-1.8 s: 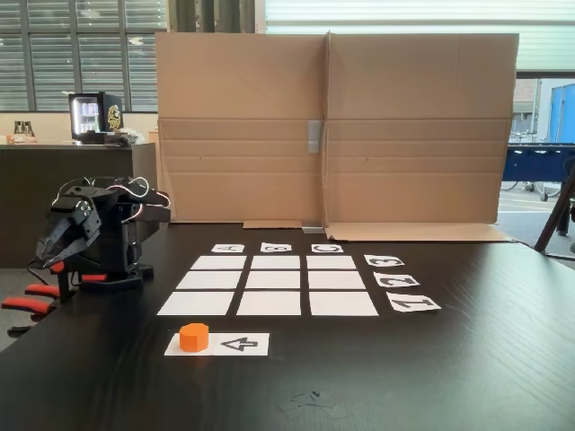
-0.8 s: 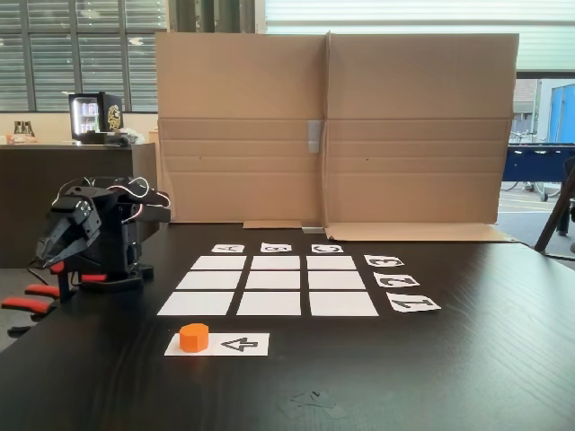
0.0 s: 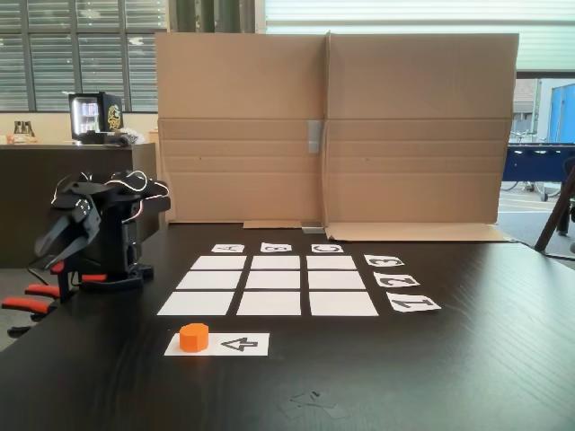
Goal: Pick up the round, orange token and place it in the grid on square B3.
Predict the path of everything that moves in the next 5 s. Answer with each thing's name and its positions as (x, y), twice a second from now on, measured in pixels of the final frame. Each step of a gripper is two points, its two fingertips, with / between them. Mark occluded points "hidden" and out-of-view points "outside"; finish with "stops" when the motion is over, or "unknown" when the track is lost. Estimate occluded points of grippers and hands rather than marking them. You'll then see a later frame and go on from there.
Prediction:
orange token: (194, 338) (194, 338) (194, 338) (194, 338) (194, 338) (194, 338) (194, 338) (194, 338) (191, 336) (193, 319) (234, 239)
black robot gripper: (45, 268)/(39, 256) (54, 251)/(39, 225) (79, 242)/(90, 196) (101, 270)/(128, 229) (125, 295)/(170, 261) (157, 306)/(220, 278) (169, 323)/(231, 299) (180, 336)/(240, 317) (180, 337)/(222, 330) (184, 323)/(204, 327) (225, 247)/(246, 240)

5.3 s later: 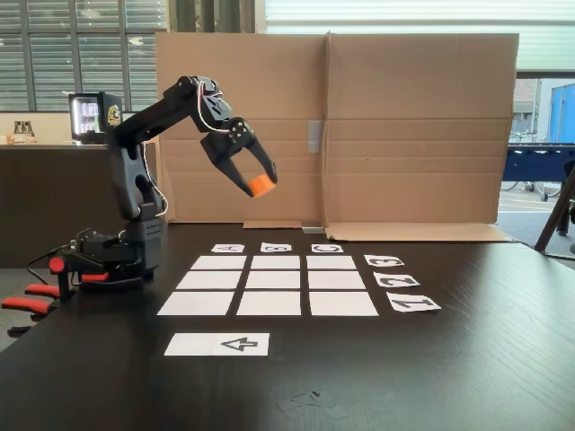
orange token: (261, 186) (277, 172) (276, 213) (276, 240) (272, 252) (271, 256) stops
black robot gripper: (252, 197)/(275, 182) (270, 182)/(288, 169) (269, 220)/(287, 213) (267, 242)/(288, 240) (263, 256)/(283, 254) (262, 262)/(282, 259) (255, 254)/(312, 229) (202, 249)/(247, 226) (143, 244)/(166, 227) (83, 240)/(85, 228) (44, 267)/(41, 257)

